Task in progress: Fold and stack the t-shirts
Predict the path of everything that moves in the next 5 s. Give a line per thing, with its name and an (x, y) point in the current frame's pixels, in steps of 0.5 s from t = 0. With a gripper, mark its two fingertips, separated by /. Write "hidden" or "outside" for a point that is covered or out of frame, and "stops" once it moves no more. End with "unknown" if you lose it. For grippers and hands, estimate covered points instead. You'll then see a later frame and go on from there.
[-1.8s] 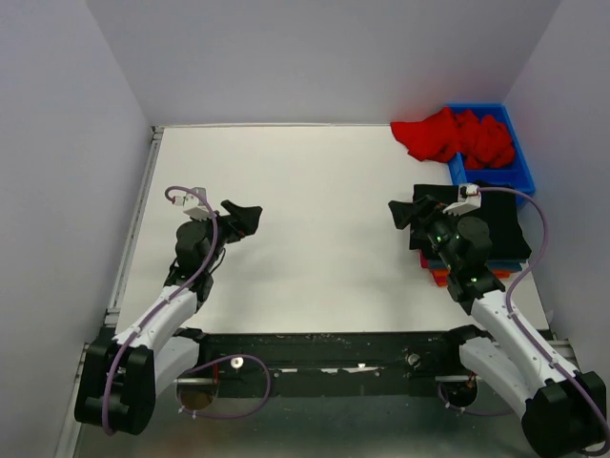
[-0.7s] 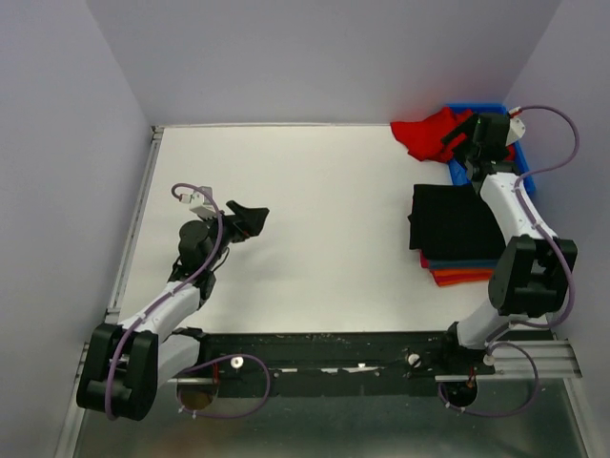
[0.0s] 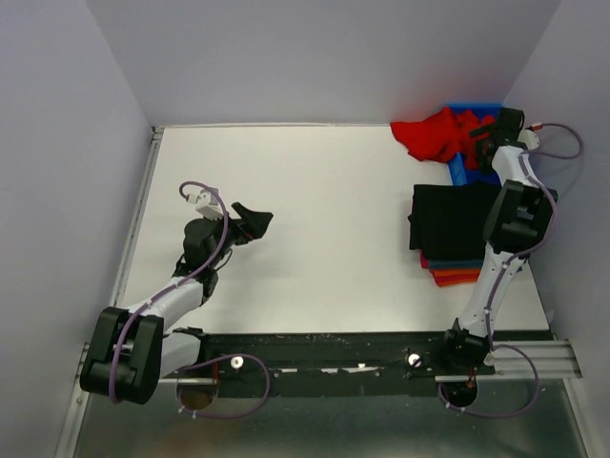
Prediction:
red t-shirt: (456, 137) (454, 136) (368, 113) (272, 168) (253, 202) (253, 202) (253, 202) (277, 181) (293, 182) (294, 207) (290, 209)
robot's left gripper: (252, 218)/(271, 213) (253, 216)/(272, 212) (248, 212)/(268, 209) (244, 210)/(266, 208) (229, 213)/(253, 203) (222, 222)/(244, 212) (239, 214)/(239, 214) (289, 187)/(289, 187) (233, 33)/(233, 33) (206, 161)/(206, 161) (204, 162)/(204, 162)
robot's right gripper: (473, 140)/(480, 165) (476, 149)/(476, 149) (429, 75)/(429, 75) (376, 91)/(400, 93) (360, 206)/(380, 206) (365, 206)/(384, 206) (364, 205)/(382, 206) (370, 202)/(388, 204) (386, 200)/(405, 206) (346, 205)/(363, 205) (352, 213)/(371, 215)

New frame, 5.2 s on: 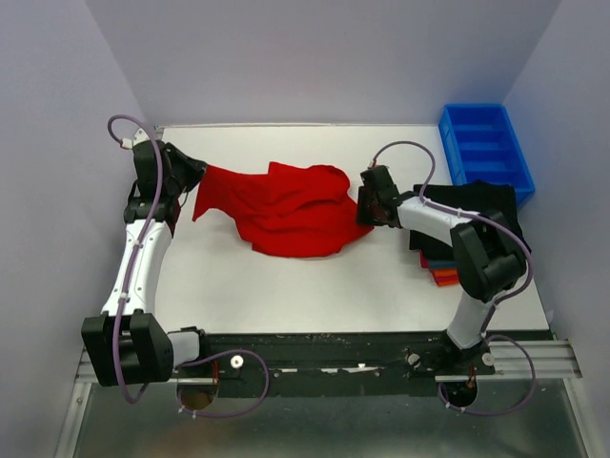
red t-shirt: (288, 208) (299, 208) (328, 212) (330, 240) (315, 248) (315, 248) (315, 248) (314, 248) (313, 246) (316, 211) (316, 233)
robot's left gripper: (205, 162)/(205, 162) (200, 159)/(200, 159) (172, 169)/(172, 169) (200, 186)/(200, 186) (200, 198)/(200, 198) (201, 201)/(201, 201) (200, 202)/(200, 202) (200, 202)/(200, 202) (207, 198)/(207, 198) (198, 142)/(198, 142) (216, 215)/(216, 215)
robot's right gripper: (358, 219)/(365, 220) (381, 178)/(381, 178) (432, 145)/(432, 145) (351, 126)/(378, 126) (372, 239)/(389, 240) (358, 309)/(373, 307) (348, 331)/(364, 327) (350, 322)/(350, 322) (374, 265)/(374, 265) (420, 163)/(420, 163) (411, 221)/(411, 221)

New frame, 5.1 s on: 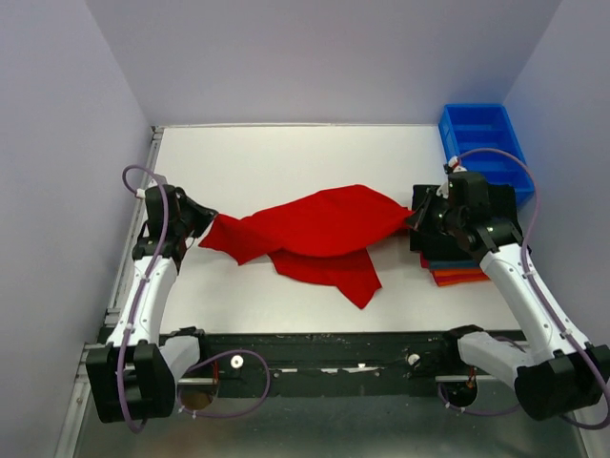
robot's left gripper: (216, 211)/(216, 211) (215, 209)/(228, 195) (197, 227)/(210, 216) (198, 238)/(211, 226) (210, 238)/(221, 228) (221, 230)/(221, 230) (208, 227)/(208, 227) (218, 235)/(225, 231) (214, 240)/(224, 236) (222, 232)/(222, 232) (201, 205)/(201, 205)
robot's right gripper: (409, 220)/(409, 220) (396, 211)/(396, 211) stops

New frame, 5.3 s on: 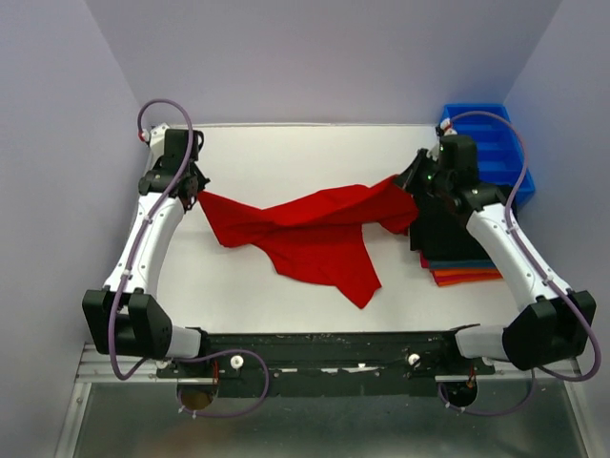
red t-shirt: (317, 230) (281, 195) (263, 199) (300, 203) (318, 88) (310, 124) (302, 160) (306, 171) (312, 174) (308, 131) (297, 154)
robot's left gripper: (192, 185)/(192, 185) (133, 68)/(133, 68) (20, 80)/(20, 80) (180, 67)/(180, 67) outside (176, 175)/(176, 175) (127, 106)/(127, 106) (22, 55)/(22, 55) (162, 47)/(162, 47) outside (199, 111)/(199, 111)
robot's right gripper: (395, 181)/(395, 181) (417, 113)/(417, 113) (465, 144)/(465, 144) (391, 113)/(391, 113) (426, 53)/(426, 53) (393, 169)/(393, 169) (423, 128)/(423, 128) (477, 108)/(477, 108) (425, 91)/(425, 91) (448, 6)/(448, 6) (404, 130)/(404, 130)

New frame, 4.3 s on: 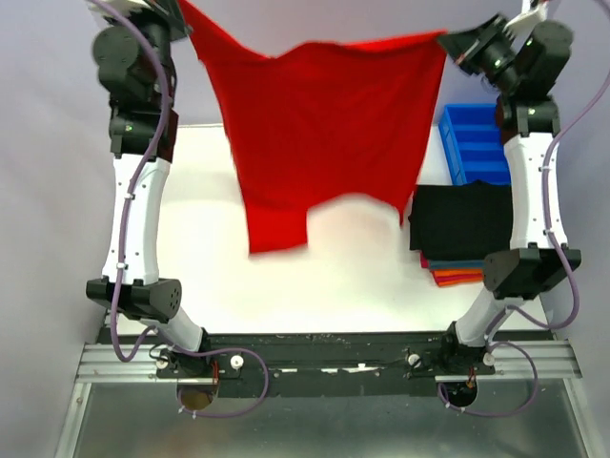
red t-shirt: (313, 122) (302, 145) (290, 167) (294, 191) (301, 198) (302, 196) (303, 193) (303, 190) stops
robot's left gripper: outside (187, 41)/(187, 41) (177, 151)/(177, 151) (182, 226)/(182, 226) (187, 242)/(187, 242) (198, 204)/(198, 204) (214, 173)/(214, 173) (224, 154)/(224, 154) (224, 146)/(224, 146) (219, 142)/(219, 142) (213, 145)/(213, 145)
robot's right gripper: (439, 37)/(439, 37) (416, 80)/(416, 80) (397, 173)/(397, 173) (400, 230)/(400, 230) (406, 263)/(406, 263) (407, 240)/(407, 240) (406, 233)/(406, 233) (404, 228)/(404, 228) (405, 223)/(405, 223) (403, 213)/(403, 213) (400, 215)/(400, 215)

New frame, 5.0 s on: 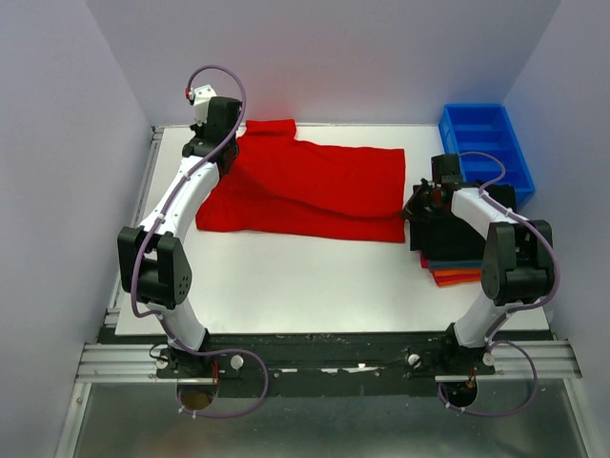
robot's left gripper: (214, 145)/(214, 145) (210, 145)/(210, 145) (214, 142)/(214, 142) (227, 147)/(227, 147) (213, 153)/(238, 145) (194, 204)/(215, 192) (189, 223)/(203, 213) (197, 224)/(205, 218) (191, 223)/(191, 223) (181, 227)/(188, 222) (186, 231)/(194, 223)
robot's right gripper: (401, 215)/(401, 215) (399, 212)/(399, 212) (399, 208)/(399, 208) (394, 198)/(405, 207) (384, 210)/(395, 217) (385, 233)/(394, 238) (390, 232)/(398, 237) (390, 233)/(398, 238) (393, 232)/(401, 237) (388, 235)/(395, 240) (386, 237)/(392, 242)

